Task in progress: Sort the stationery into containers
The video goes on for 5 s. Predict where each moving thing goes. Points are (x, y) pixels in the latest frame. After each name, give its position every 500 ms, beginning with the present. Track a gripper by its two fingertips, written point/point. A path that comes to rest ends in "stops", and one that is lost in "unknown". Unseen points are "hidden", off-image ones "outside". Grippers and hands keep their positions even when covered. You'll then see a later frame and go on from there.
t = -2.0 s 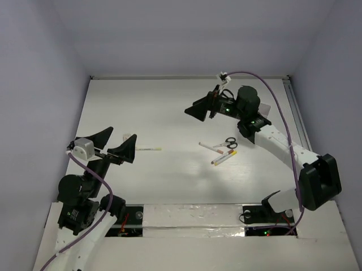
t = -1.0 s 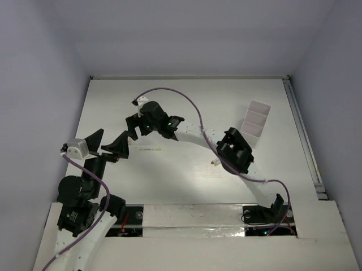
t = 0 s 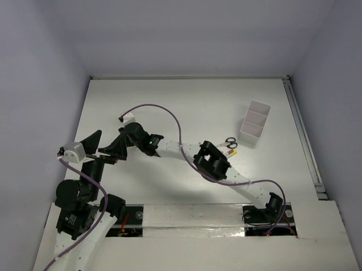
left gripper: (101, 130)/(125, 132) (101, 130)/(126, 132) (103, 130)/(127, 133) (107, 128)/(131, 131) (110, 127)/(134, 130) (111, 126)/(135, 130) (110, 126)/(134, 128) (104, 121)/(128, 121) stops
right gripper: (128, 142)/(124, 134) (146, 141)/(140, 128) (215, 103)/(220, 99) (240, 104)/(247, 102) (249, 106)/(258, 106) (247, 107)/(273, 111) (212, 109)/(214, 103) (142, 139)/(145, 129) (119, 158)/(115, 147) (115, 164)/(108, 155) (117, 161)/(111, 155)

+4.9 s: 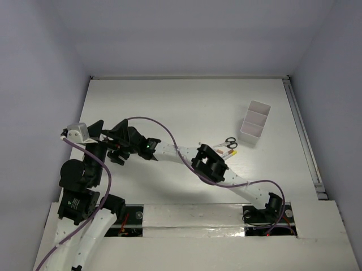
pink mini stapler: (115, 156) (121, 154) hidden (227, 93) (243, 101) (255, 106) (257, 105) (257, 108) stops
left gripper: (103, 120)/(127, 119) (103, 121)/(127, 120) (102, 121)/(127, 120) (105, 123)/(129, 126) (107, 126)/(130, 130) (108, 126)/(131, 132) (109, 126)/(132, 132) (110, 125)/(133, 130) (110, 125)/(133, 129) (107, 125)/(131, 128) (104, 125)/(128, 126)
right gripper: (115, 161)/(110, 155) (120, 161)/(115, 155) (125, 154)/(120, 147) (195, 114)/(201, 114) (234, 109)/(244, 110) (247, 113)/(256, 114) (249, 111)/(259, 113) (249, 108)/(261, 110) (224, 114)/(237, 117) (170, 136)/(170, 131) (143, 149)/(134, 139)

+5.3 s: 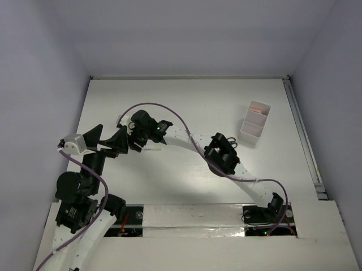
thin white pen: hidden hidden (145, 146) (164, 135) (179, 127) hidden (255, 114) (253, 118) (251, 120) stops
right gripper: (136, 151)/(130, 142) (135, 150)/(132, 145) (139, 145)/(137, 142) (159, 133)/(158, 130) (201, 117)/(203, 115) (246, 107)/(250, 107) (253, 111)/(258, 111) (251, 111)/(258, 113) (213, 113)/(212, 110) (163, 140)/(155, 130) (144, 155)/(138, 148)

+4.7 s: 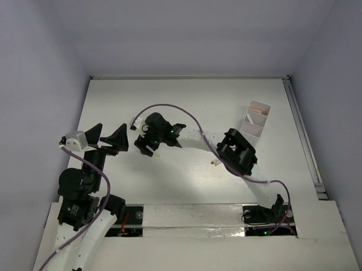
thin pen with pale yellow cap: (148, 153) (148, 153) (152, 155) (210, 117) (242, 112) (255, 118) hidden (259, 124) stops
right gripper: (147, 155)/(136, 145) (142, 155)/(140, 150) (146, 155)/(145, 151) (207, 116)/(210, 115) (240, 110)/(244, 111) (254, 114)/(258, 115) (245, 107)/(252, 111) (207, 126)/(215, 125) (199, 141)/(206, 138) (200, 144)/(205, 141) (203, 137)/(206, 135)

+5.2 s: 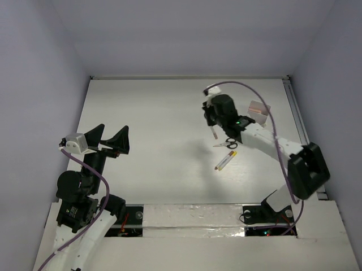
white marker with pink cap: (212, 129) (250, 113) (254, 117) (253, 120) stops
left gripper: (103, 124)/(128, 126) (104, 124)/(128, 126) (104, 124)/(128, 126) (109, 123)/(133, 126) (134, 124)/(154, 131) (205, 140)/(213, 151) (229, 149)/(236, 159) (230, 154)/(239, 165) (228, 153)/(237, 163) (228, 155)/(234, 165) (227, 155)/(234, 165)
right gripper: (208, 124)/(212, 123) (248, 109)/(252, 110) (252, 112)/(257, 115) (248, 116)/(255, 121) (247, 118)/(258, 123) (260, 104)/(279, 107) (257, 113)/(276, 113) (259, 117)/(278, 117) (257, 118)/(277, 118) stops

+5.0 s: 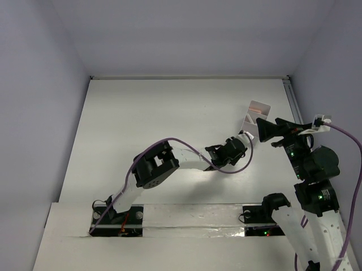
white marker with yellow cap: hidden (227, 161) hidden hidden hidden hidden hidden (240, 110) (251, 104) (260, 103) (258, 106)
left gripper: (227, 155)/(234, 165) (225, 150)/(236, 163) (227, 156)/(237, 168) (225, 158)/(233, 169) (226, 158)/(232, 167) (227, 158)/(233, 165) (232, 148)/(235, 151) (245, 100)/(248, 103) (257, 93)/(259, 96) (265, 91)/(268, 95) (263, 94)/(266, 97)
right gripper: (256, 118)/(275, 118) (253, 119)/(272, 118) (252, 119)/(271, 119) (252, 119)/(271, 119) (251, 119)/(270, 119) (249, 120)/(269, 119) (251, 119)/(271, 118) (261, 113)/(281, 113) (259, 112)/(278, 111) (257, 112)/(276, 110) (256, 112)/(275, 110)

